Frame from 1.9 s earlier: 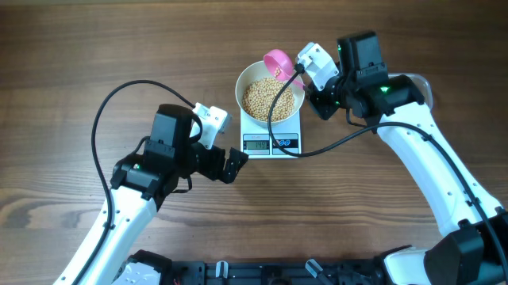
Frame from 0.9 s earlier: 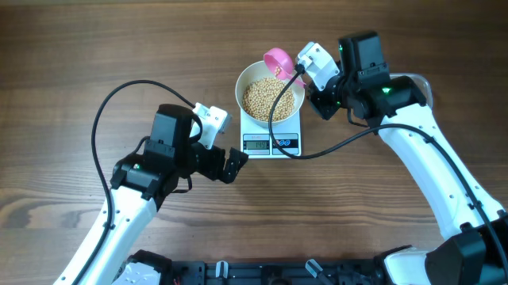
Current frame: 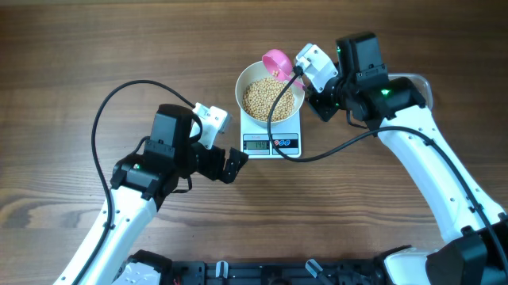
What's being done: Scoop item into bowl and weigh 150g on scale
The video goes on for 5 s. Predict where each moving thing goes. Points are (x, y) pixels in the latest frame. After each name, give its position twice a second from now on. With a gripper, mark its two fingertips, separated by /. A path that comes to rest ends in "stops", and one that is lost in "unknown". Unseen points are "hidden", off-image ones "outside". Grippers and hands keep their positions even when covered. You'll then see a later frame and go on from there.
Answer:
pink scoop: (281, 67) (281, 69) (280, 68) (280, 68) (278, 68) (279, 65) (324, 44) (381, 53) (419, 77) (419, 87) (403, 91)
robot's right gripper: (307, 89)/(308, 89) (307, 88)/(308, 88) (308, 88)/(308, 88) (308, 89)/(308, 89) (305, 90)/(305, 90) (306, 88)/(306, 88) (331, 72)/(331, 72) (403, 91)/(403, 91) (435, 109)/(435, 108) (428, 102)/(429, 102) (408, 110)/(409, 110)

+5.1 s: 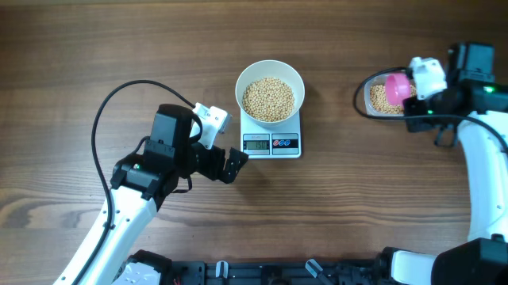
pink scoop: (400, 92) (409, 91) (403, 108) stops
robot's right gripper: (414, 114)/(414, 114) (418, 113)/(419, 113) (398, 108)/(437, 114) (415, 89)/(466, 89) (409, 111)/(459, 110) (404, 111)/(450, 112) (405, 106)/(451, 109) (407, 156)/(467, 151) (391, 162)/(446, 159) (382, 144)/(430, 141) (380, 146)/(428, 144)

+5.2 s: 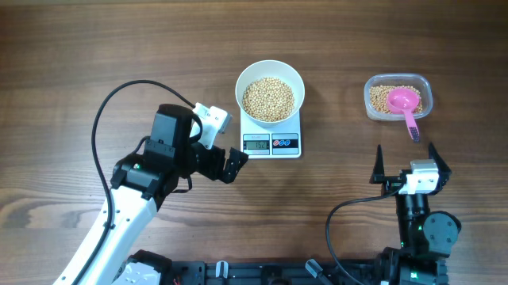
robot's left gripper: (215, 141)/(247, 158) (215, 141)/(247, 158) (215, 141)/(247, 158) (207, 142)/(241, 157) (203, 154)/(237, 168) (174, 146)/(213, 160) (147, 144)/(189, 149) (139, 145)/(181, 148) (124, 150)/(168, 149) (119, 148)/(164, 147) (121, 142)/(165, 142)

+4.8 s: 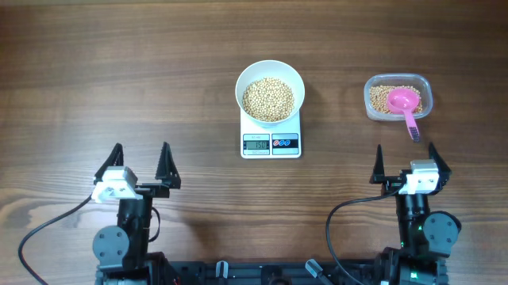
robot's left gripper: (121, 144)/(165, 143) (121, 143)/(165, 142) (128, 149)/(169, 147) (130, 152)/(171, 149) (128, 150)/(172, 151) stops

